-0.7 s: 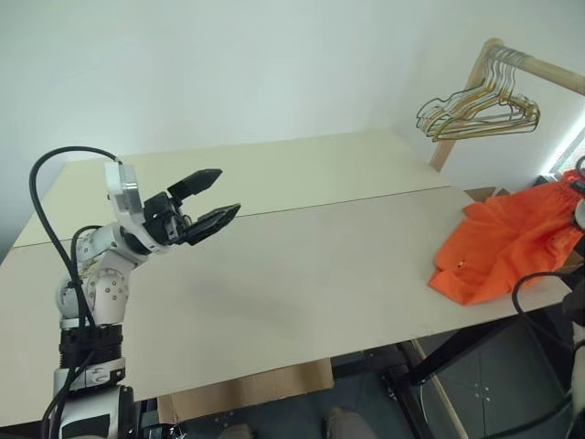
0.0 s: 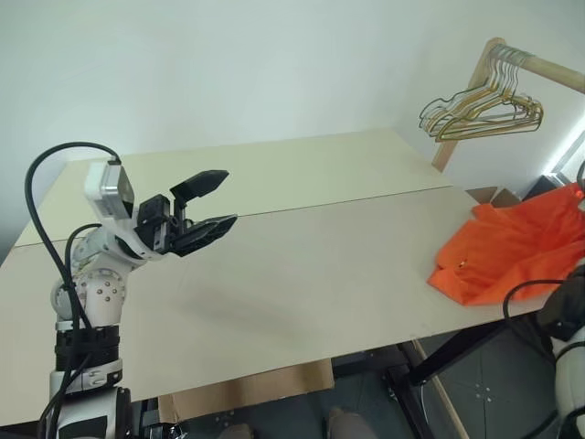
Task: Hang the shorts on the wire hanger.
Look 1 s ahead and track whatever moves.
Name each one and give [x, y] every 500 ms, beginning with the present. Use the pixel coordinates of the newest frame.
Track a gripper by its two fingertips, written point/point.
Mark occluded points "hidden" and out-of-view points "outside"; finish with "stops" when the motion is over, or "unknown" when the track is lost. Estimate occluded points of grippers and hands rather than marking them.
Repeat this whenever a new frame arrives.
orange shorts: [516, 246] [515, 246] [528, 256]
left gripper: [229, 173]/[238, 216] [226, 173]/[235, 216] [192, 202]/[217, 234]

